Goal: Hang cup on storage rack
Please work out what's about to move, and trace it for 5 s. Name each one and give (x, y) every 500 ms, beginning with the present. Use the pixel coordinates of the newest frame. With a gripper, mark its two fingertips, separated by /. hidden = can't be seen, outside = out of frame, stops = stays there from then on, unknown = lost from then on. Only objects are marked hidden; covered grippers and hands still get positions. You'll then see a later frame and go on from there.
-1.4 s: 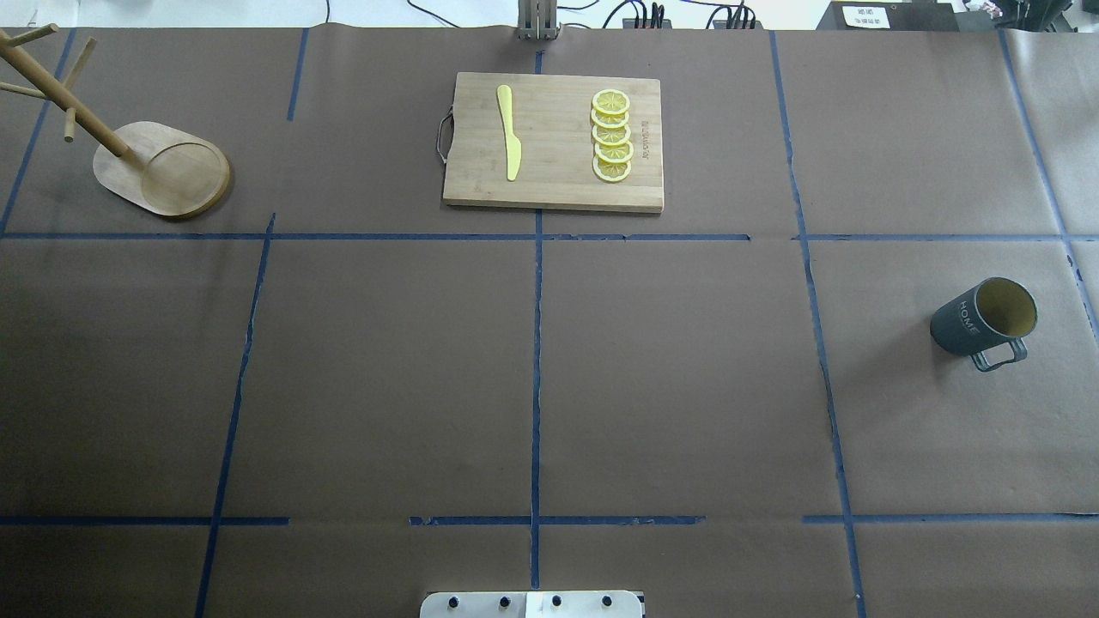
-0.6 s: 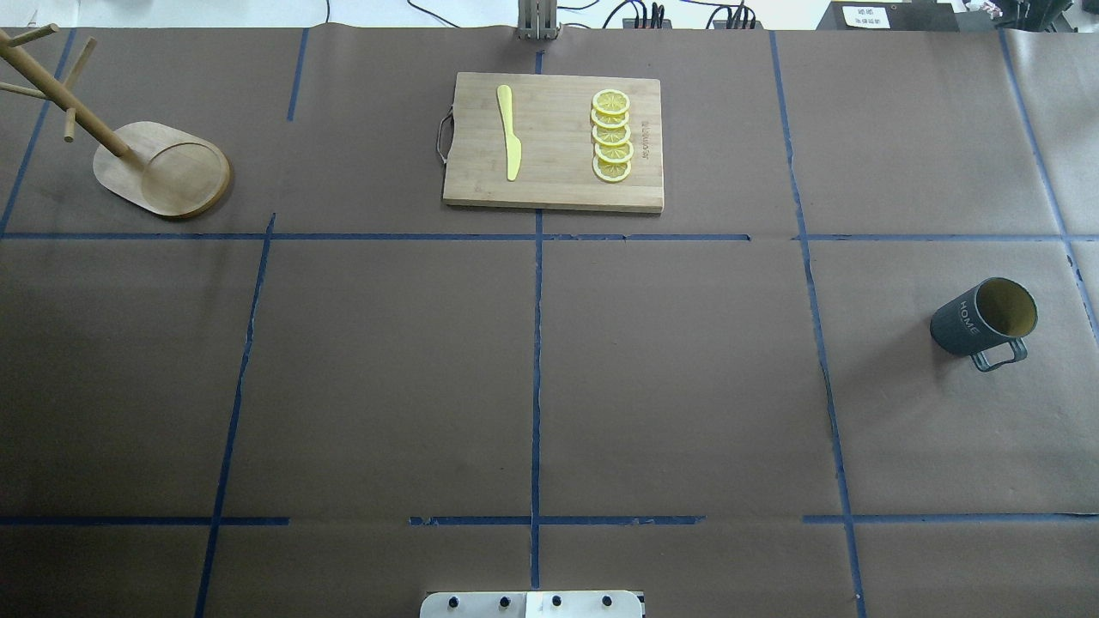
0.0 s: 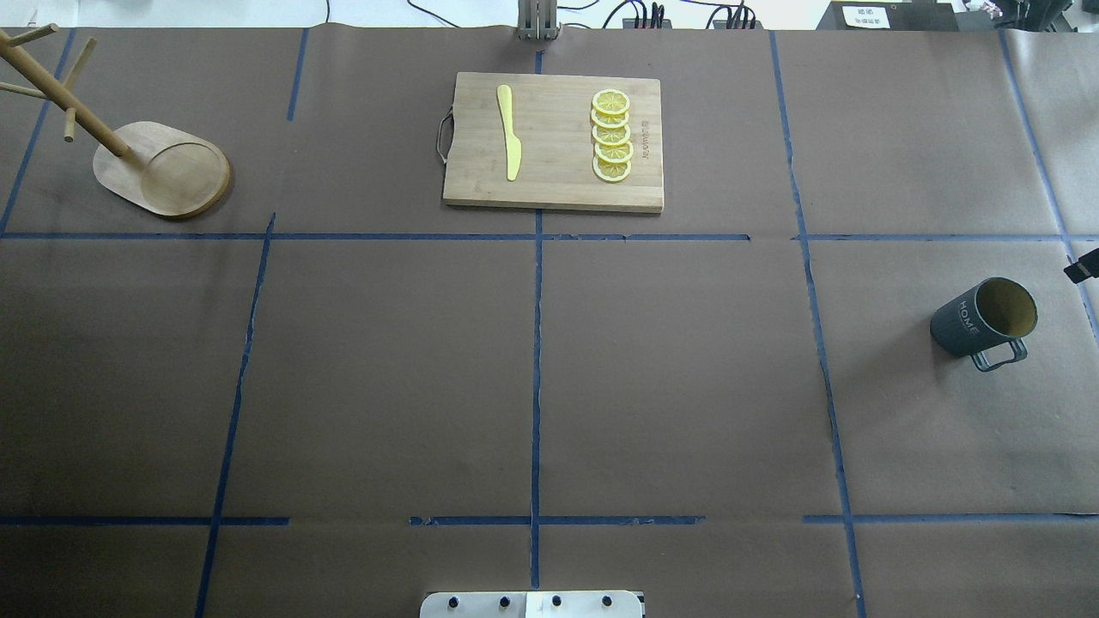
dark teal mug: (984, 321) (984, 321) (984, 321) (984, 321) (984, 321) (970, 310) (953, 296) (886, 274) (711, 235) (562, 281) (530, 310)
robot's right gripper: (1069, 277)/outside (1033, 298)/(1080, 269) (1015, 303)/(1060, 274) (994, 300)/(1038, 272) (974, 319)/(1014, 295) (981, 315)/(988, 311) (967, 299)/(970, 298) (861, 250)/(864, 250) (693, 257)/(696, 259) (589, 303)/(592, 305) (555, 342)/(558, 344)

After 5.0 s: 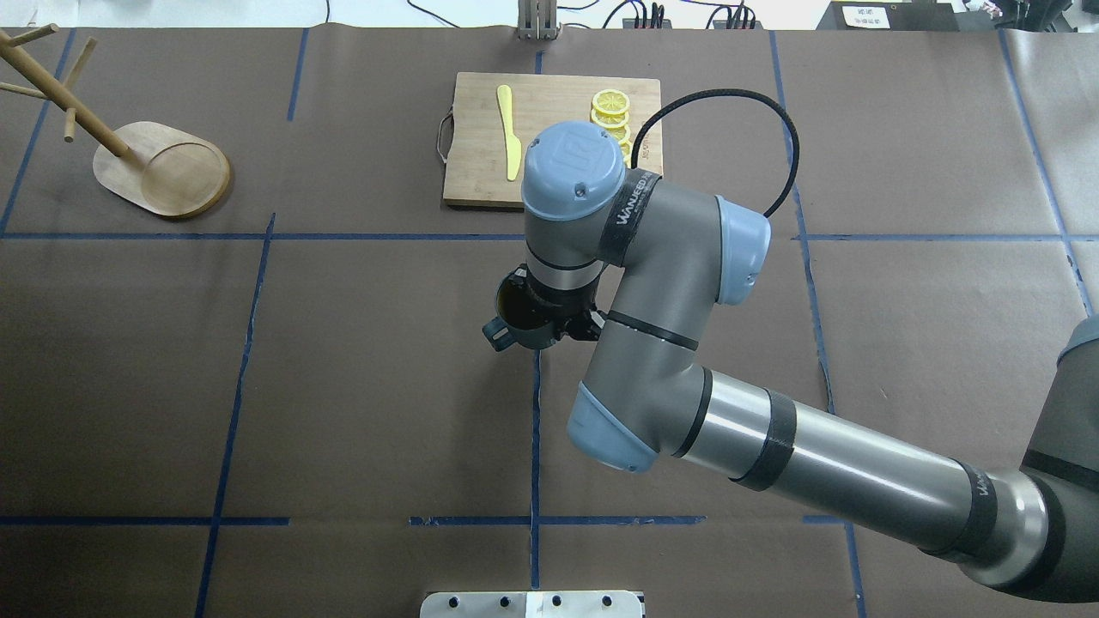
dark teal mug: (529, 311) (532, 319) (536, 326) (539, 334) stops
robot's left gripper: outside outside outside outside outside outside outside outside outside (88, 196)/(118, 237) (297, 245)/(331, 291)
robot's right gripper: (556, 343)/(559, 344) (553, 349)/(569, 359) (535, 320)/(586, 351) (578, 280)/(646, 308) (766, 196)/(840, 202) (967, 185)/(1034, 175) outside outside outside outside outside

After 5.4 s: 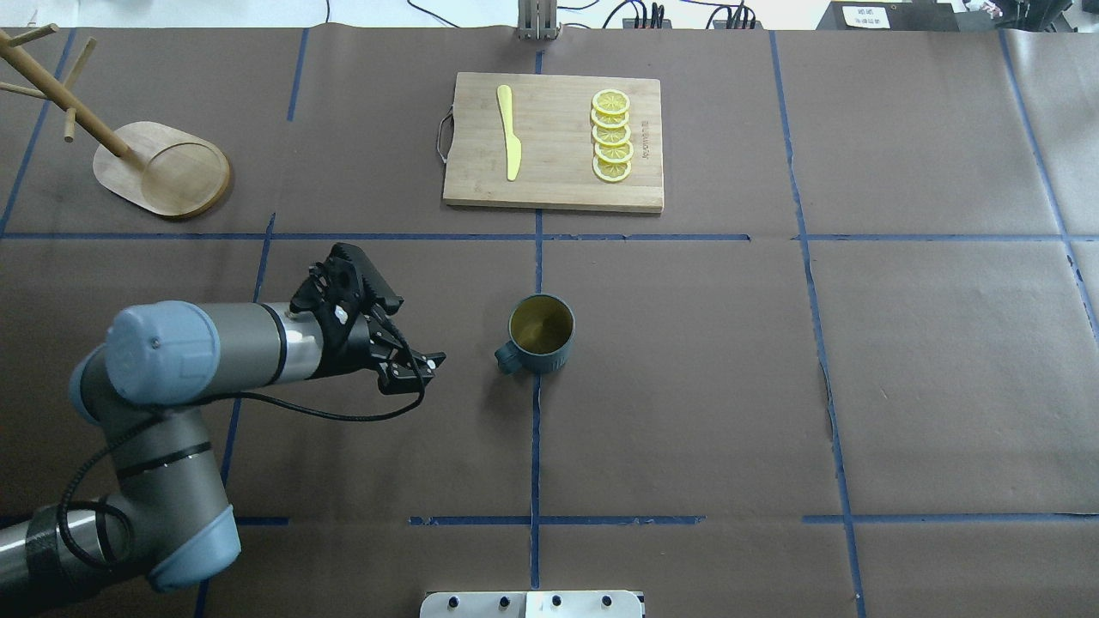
dark teal mug: (539, 335) (539, 335) (539, 335) (539, 335) (540, 334) (544, 327) (549, 317) (548, 295) (502, 225) (401, 155) (312, 65)
robot's left gripper: (401, 306)/(439, 356) (462, 349)/(502, 401) (476, 346)/(517, 396) (487, 328)/(529, 377) (487, 323)/(527, 368) (500, 335)/(531, 370) (520, 344)/(530, 354) (526, 328)/(538, 336) (493, 269)/(506, 272) (402, 203)/(412, 200) (323, 114)/(329, 101)

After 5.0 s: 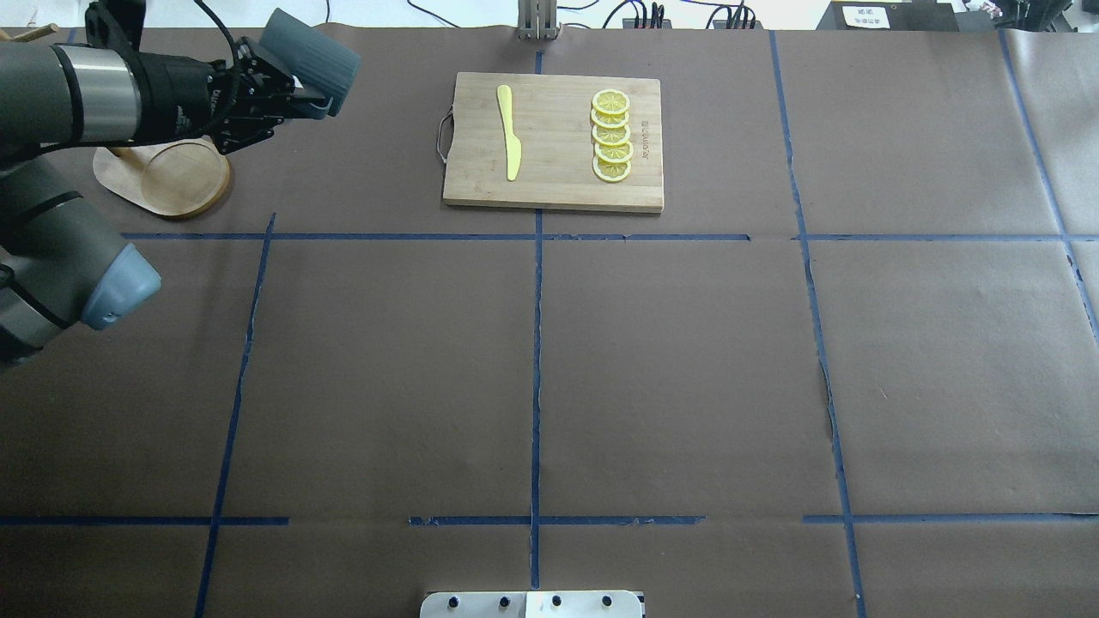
dark teal mug: (309, 62) (247, 43) (186, 25) (143, 25) (111, 25) (86, 28) (69, 35) (55, 44) stops
robot's left gripper: (321, 112)/(327, 99) (267, 62)/(266, 43) (191, 37)/(185, 17) (144, 33)/(135, 14) (110, 33)/(99, 14) (88, 37)/(76, 18) (69, 44)/(57, 25) (60, 59)/(48, 41) (54, 75)/(43, 57) (60, 89)/(38, 56) (65, 107)/(16, 32)

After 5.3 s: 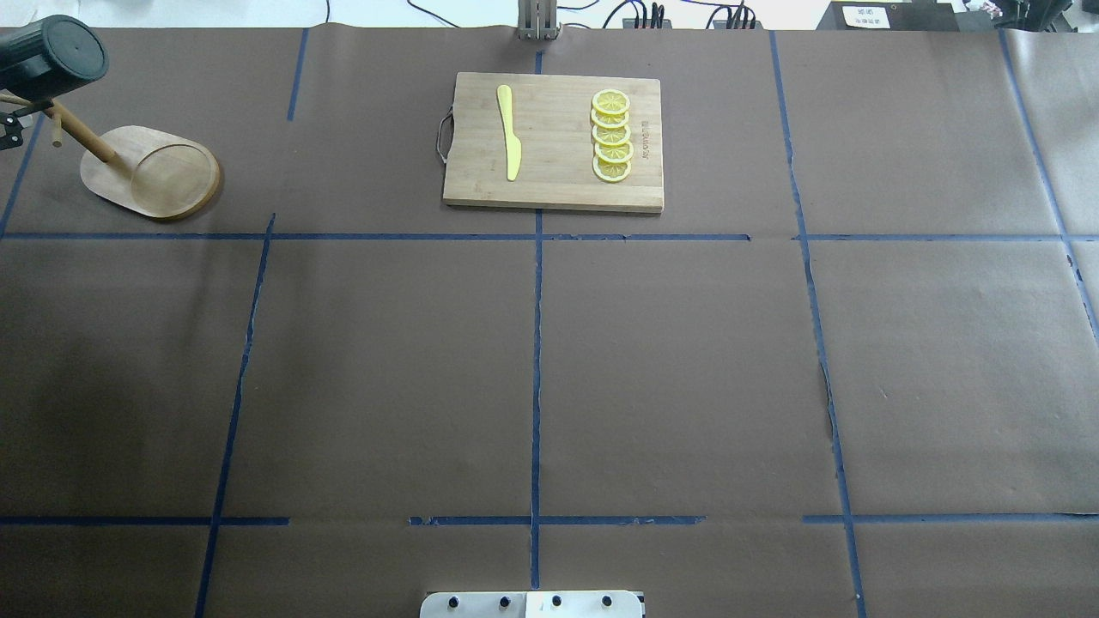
robot's left gripper: (57, 99)/(6, 19) (2, 110)/outside outside outside outside outside outside outside outside outside outside

